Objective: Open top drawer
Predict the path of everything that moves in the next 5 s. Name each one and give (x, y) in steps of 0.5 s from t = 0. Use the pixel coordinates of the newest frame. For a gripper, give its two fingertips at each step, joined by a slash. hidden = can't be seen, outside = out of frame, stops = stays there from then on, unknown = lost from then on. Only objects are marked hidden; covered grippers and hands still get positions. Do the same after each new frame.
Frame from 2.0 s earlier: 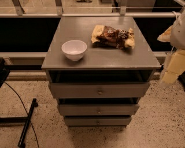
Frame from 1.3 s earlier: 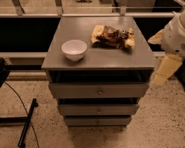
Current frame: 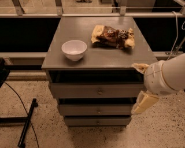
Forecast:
robot gripper with yellow fingers: (132, 65)/(133, 113) (133, 73)/(137, 119) (131, 78)/(136, 121) (128, 80)/(133, 121) (124, 83)/(131, 121) (119, 83)/(126, 118) (116, 79)/(123, 112) (116, 76)/(123, 108) (116, 78)/(122, 105) (117, 81)/(121, 103) (117, 83)/(121, 104)

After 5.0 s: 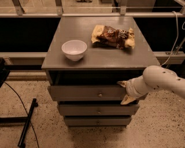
gray top drawer: (99, 86) (100, 87) (100, 87) (100, 88) (100, 88) (100, 88) (100, 88) (100, 90) (101, 96) (101, 100) (101, 101)
robot gripper with yellow fingers: (117, 83)/(121, 104) (119, 83)/(125, 109) (120, 83)/(129, 114) (120, 82)/(131, 117) (117, 79)/(127, 114) (117, 82)/(126, 113) (117, 85)/(124, 110) (119, 90)/(123, 110) (121, 101)/(126, 115) (128, 104)/(134, 124) (130, 102)/(137, 121)

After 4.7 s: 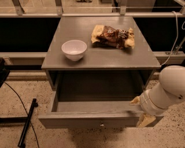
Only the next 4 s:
gray top drawer: (101, 101) (101, 101) (101, 101) (101, 101) (101, 101) (101, 101) (101, 104) (101, 107) (101, 108)
robot gripper with yellow fingers: (130, 104)/(137, 127) (130, 101)/(137, 119) (129, 101)/(133, 110) (127, 103)/(129, 106) (123, 108)/(125, 110) (121, 109)/(123, 112) (123, 114)/(125, 117) (127, 119)/(129, 122) (132, 121)/(134, 124)

